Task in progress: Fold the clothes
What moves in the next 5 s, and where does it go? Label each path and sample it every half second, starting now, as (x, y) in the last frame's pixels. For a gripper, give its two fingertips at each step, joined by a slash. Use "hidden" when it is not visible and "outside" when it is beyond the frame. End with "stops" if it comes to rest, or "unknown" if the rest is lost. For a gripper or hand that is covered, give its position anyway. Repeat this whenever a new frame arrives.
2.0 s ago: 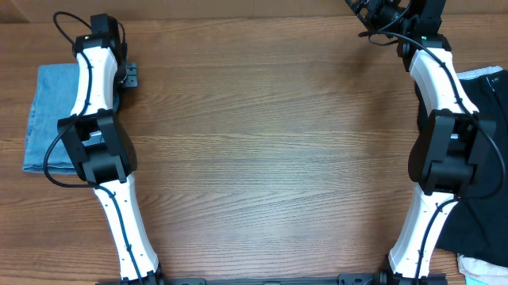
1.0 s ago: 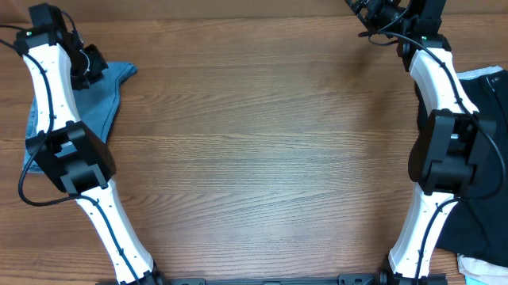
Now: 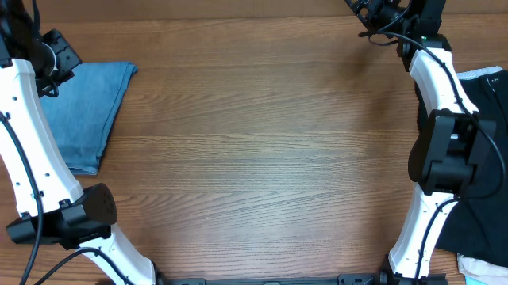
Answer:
robot's left gripper: (65, 76)/(65, 76) (37, 150)/(37, 150) (70, 165)/(70, 165) (61, 154)/(61, 153) (43, 166)/(43, 166) (64, 136)/(64, 136) (101, 149)/(101, 149) (108, 116)/(134, 89) stops
robot's right gripper: outside/(353, 6) outside/(353, 6) outside/(353, 6) outside/(353, 6) outside/(353, 6) outside/(353, 6) outside/(353, 6) outside/(353, 6) outside/(353, 6) outside (450, 29)/outside

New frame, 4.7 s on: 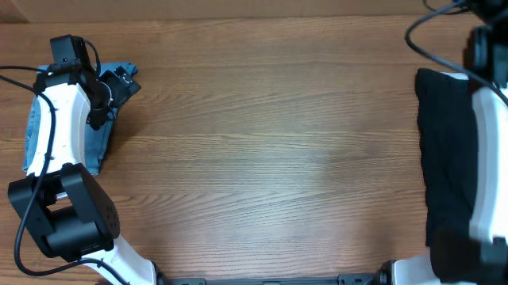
robot's left gripper: (108, 116)/(134, 89) (108, 116)/(134, 89) (108, 116)/(134, 89) (108, 116)/(134, 89) (108, 116)/(134, 89) (108, 115)/(134, 88) (128, 88)/(174, 74) (135, 172)/(174, 163) (132, 160)/(172, 157) (137, 166)/(180, 168) (133, 168)/(176, 167)
robot's right gripper: outside (403, 162)/(462, 99) (371, 164)/(419, 149) (363, 157)/(405, 150) (360, 161)/(400, 158) stops

